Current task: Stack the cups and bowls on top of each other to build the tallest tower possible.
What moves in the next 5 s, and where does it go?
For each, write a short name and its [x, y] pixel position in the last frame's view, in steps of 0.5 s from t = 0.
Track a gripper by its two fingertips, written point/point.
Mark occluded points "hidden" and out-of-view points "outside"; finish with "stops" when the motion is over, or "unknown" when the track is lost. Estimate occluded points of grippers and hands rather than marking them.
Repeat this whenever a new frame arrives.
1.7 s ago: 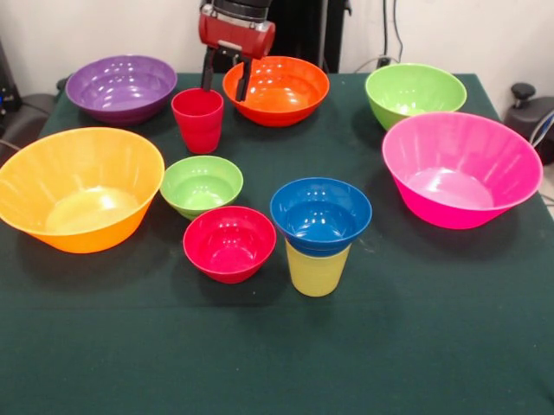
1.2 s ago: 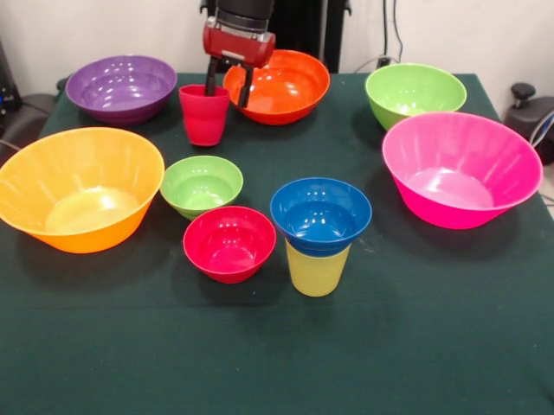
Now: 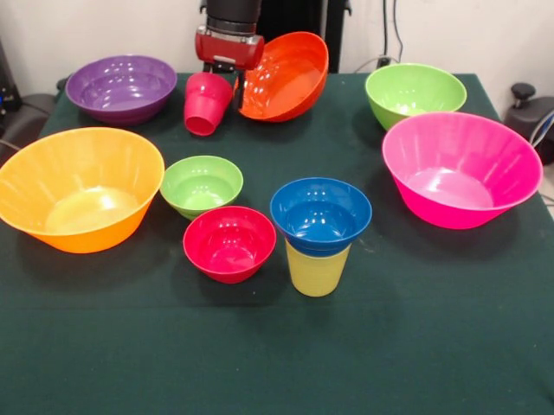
red cup: [207, 103] [206, 103] [208, 103] [207, 103] [201, 104] [194, 106] [186, 107] [191, 108] [200, 112] [209, 109] [209, 106]
dark orange bowl: [282, 78] [300, 84] [304, 88] stops
gripper: [235, 107]/[212, 102] [233, 107]/[210, 101] [237, 107]/[214, 102] [237, 111]/[214, 106] [226, 116]/[202, 111] [219, 122]/[194, 117] [209, 120]/[208, 120] [212, 121]/[212, 121] [222, 127]/[222, 127] [231, 126]/[231, 126] [233, 123]/[233, 123]

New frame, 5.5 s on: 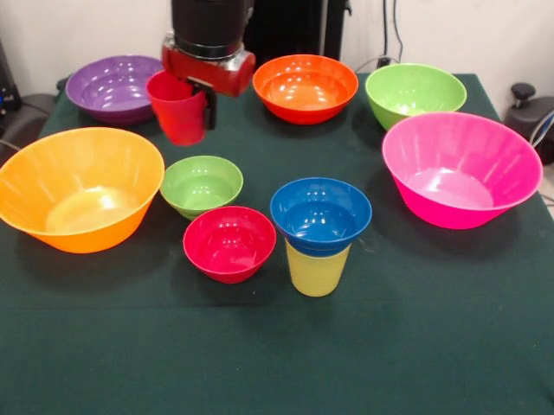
red cup: [177, 107] [143, 106] [173, 118] [219, 158] [227, 214] [249, 201] [294, 161] [344, 130] [377, 146] [367, 162] [348, 164]
gripper: [204, 127]/[204, 127] [172, 132]/[172, 132] [207, 149]/[207, 149] [254, 194]/[254, 194] [261, 245]/[261, 245] [280, 239]/[280, 239] [325, 206]/[325, 206] [378, 166]/[378, 166] [412, 186]/[412, 186] [397, 202]/[397, 202] [375, 200]/[375, 200]

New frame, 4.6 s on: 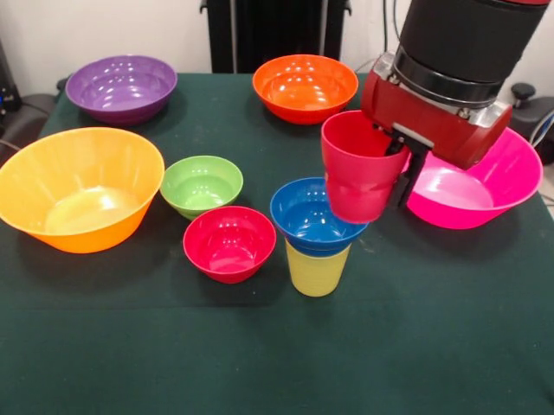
red cup: [363, 165] [345, 163] [330, 172] [322, 175] [318, 176] [319, 180] [321, 185] [324, 185] [323, 189] [321, 193] [317, 192]
gripper: [391, 203]/[391, 203] [371, 200]/[371, 200] [355, 208]/[355, 208] [343, 210]/[343, 210] [339, 208]/[339, 208] [340, 213]/[340, 213] [344, 217]/[344, 217] [347, 218]/[347, 218] [347, 222]/[347, 222] [345, 227]/[345, 227] [341, 224]/[341, 224]

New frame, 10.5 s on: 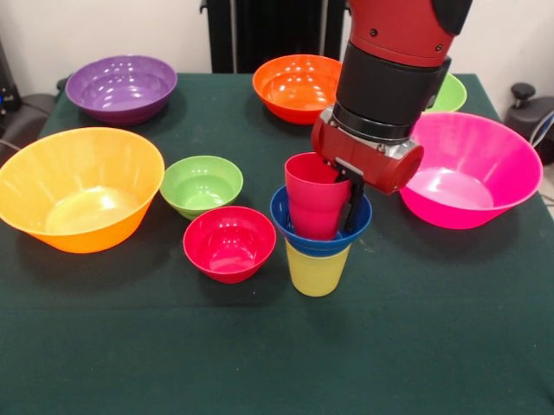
gripper: [339, 226]/[339, 226] [345, 228]/[327, 216] [350, 232]/[321, 213] [351, 231]/[322, 212] [356, 216]/[325, 197] [370, 197]/[335, 179] [354, 173]/[319, 157] [320, 151]/[286, 136] [198, 160]/[175, 142] [131, 204]/[114, 182] [158, 277]/[137, 252]

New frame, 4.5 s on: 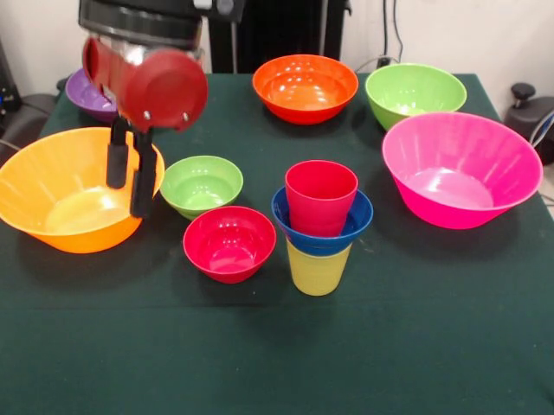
gripper: [131, 204]/[114, 182] [158, 277]/[137, 252] [167, 304]/[146, 278] [150, 278]/[133, 253] [151, 246]/[134, 222] [152, 247]/[136, 223] [156, 260]/[140, 237] [195, 276]/[177, 252] [225, 287]/[206, 264] [231, 290]/[212, 267] [222, 293]/[204, 270]

